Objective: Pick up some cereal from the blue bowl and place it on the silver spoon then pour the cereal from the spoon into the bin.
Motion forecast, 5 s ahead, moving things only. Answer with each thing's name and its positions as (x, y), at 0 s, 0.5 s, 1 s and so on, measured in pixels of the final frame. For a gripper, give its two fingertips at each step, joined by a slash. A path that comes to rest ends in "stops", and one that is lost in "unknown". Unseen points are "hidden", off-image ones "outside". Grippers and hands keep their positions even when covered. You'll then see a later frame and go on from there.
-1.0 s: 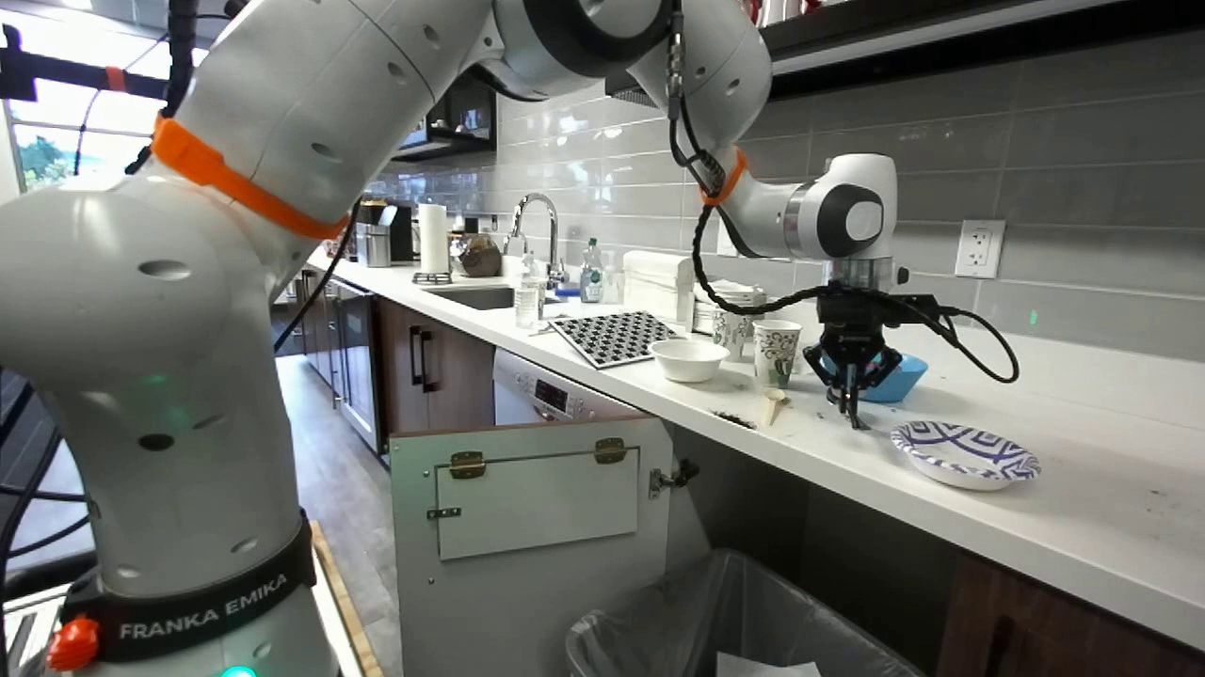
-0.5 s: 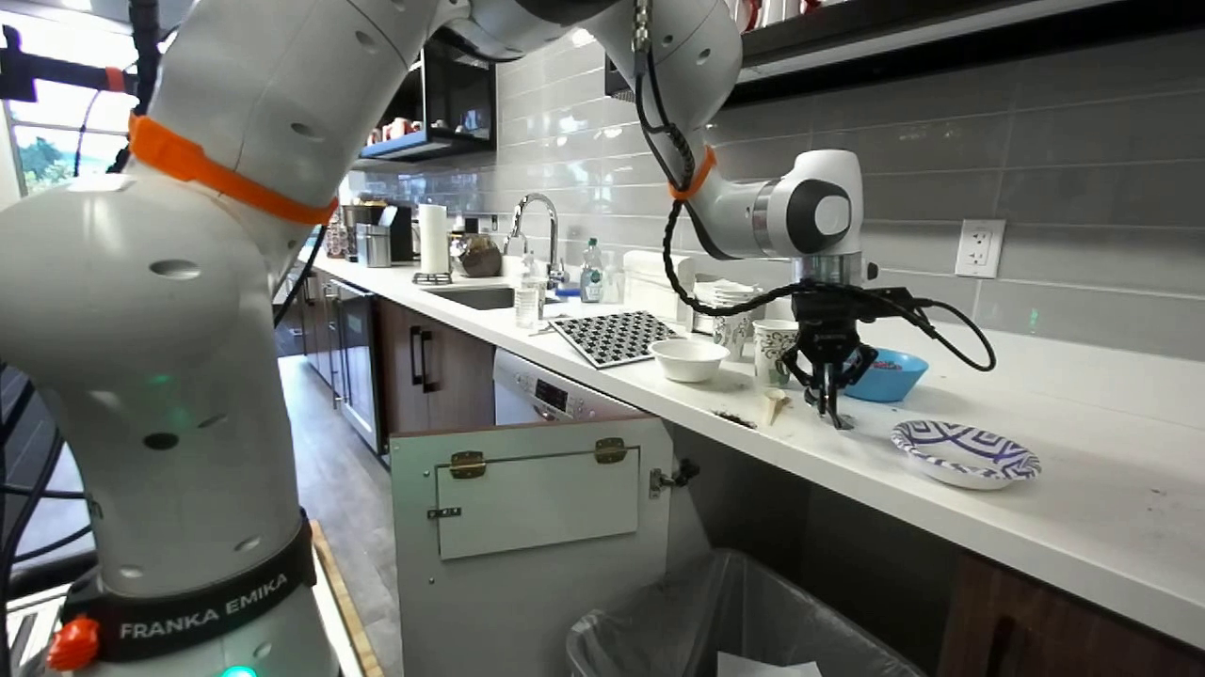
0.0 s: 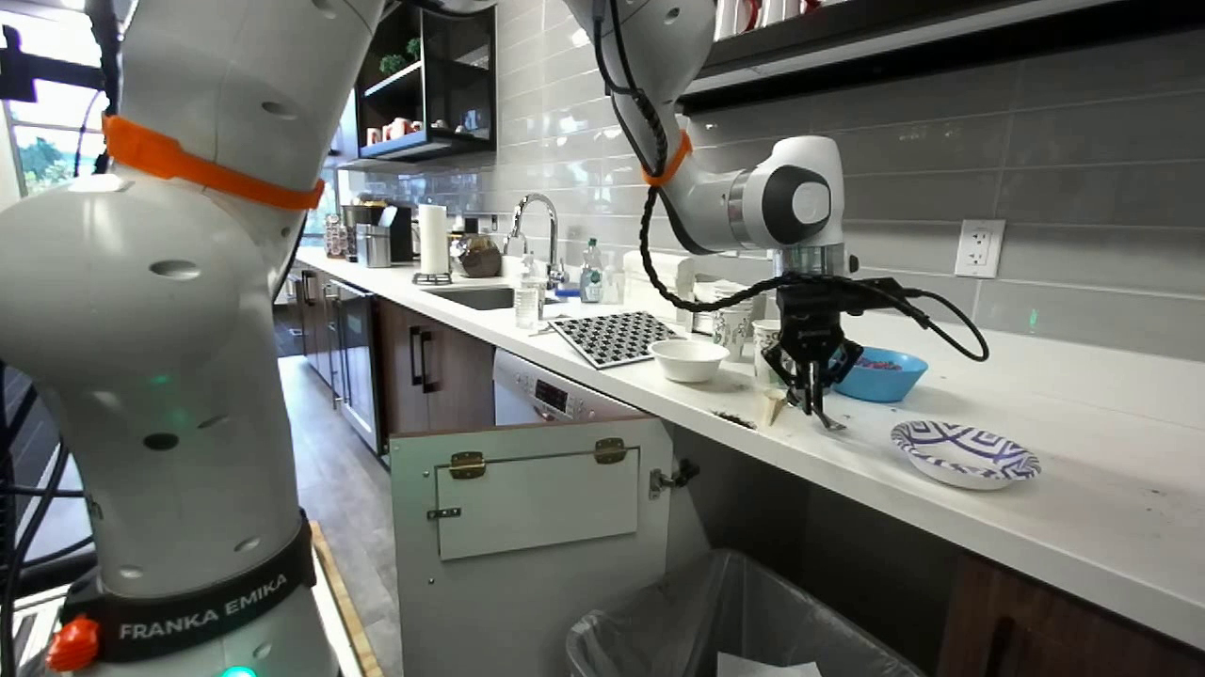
silver spoon: (815, 414) (807, 424) (803, 432) (796, 436) (783, 434) (770, 426) (768, 410) (771, 391) (780, 387) (764, 375) (775, 379)
gripper: (817, 412)/(810, 412) (806, 423)/(800, 424) (803, 436)/(797, 437) (798, 440)/(792, 441) (785, 442)/(778, 442) (769, 438)/(762, 437) (763, 424)/(755, 422) (775, 405)/(768, 404) (783, 402)/(775, 400) (766, 386)/(759, 384) (776, 390)/(769, 388)

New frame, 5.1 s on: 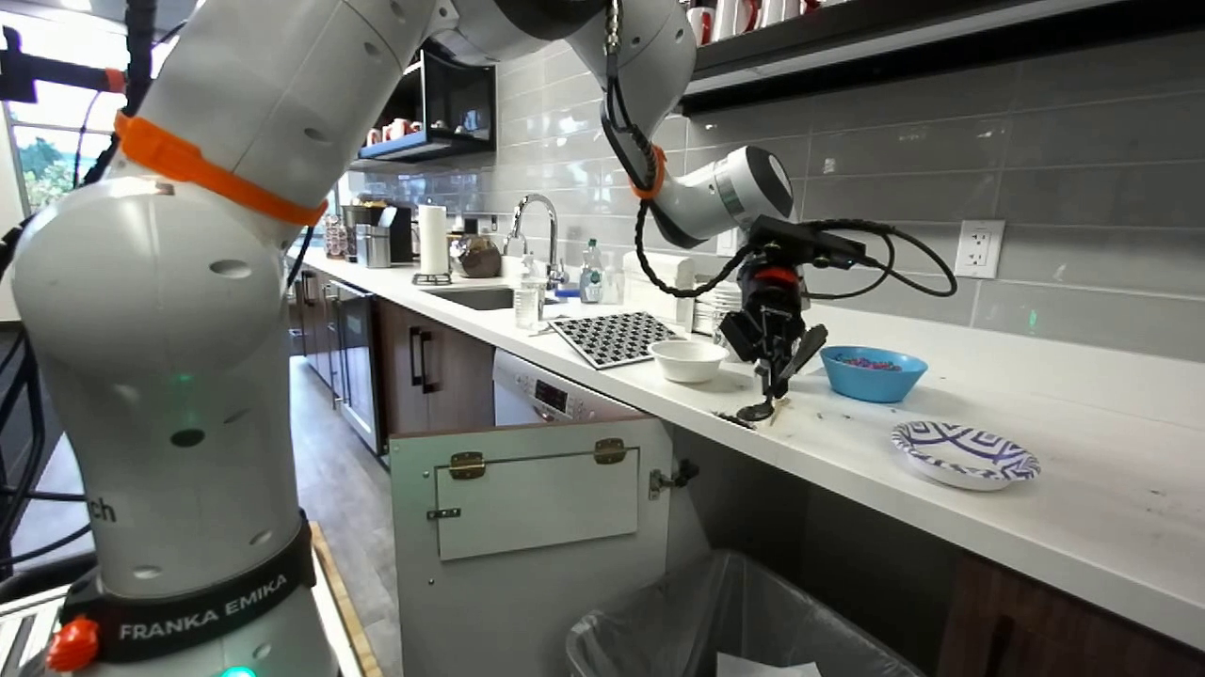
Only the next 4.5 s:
silver spoon: (778, 380) (800, 385) (816, 385) (844, 389) (875, 400) (874, 407) (875, 415) stops
gripper: (783, 392)/(776, 390) (809, 399)/(801, 398) (819, 399)/(811, 399) (854, 396)/(846, 396) (882, 402)/(874, 401) (882, 408)/(875, 407) (882, 417)/(876, 415) (883, 426)/(877, 424) (890, 425)/(871, 418) (909, 409)/(856, 392)

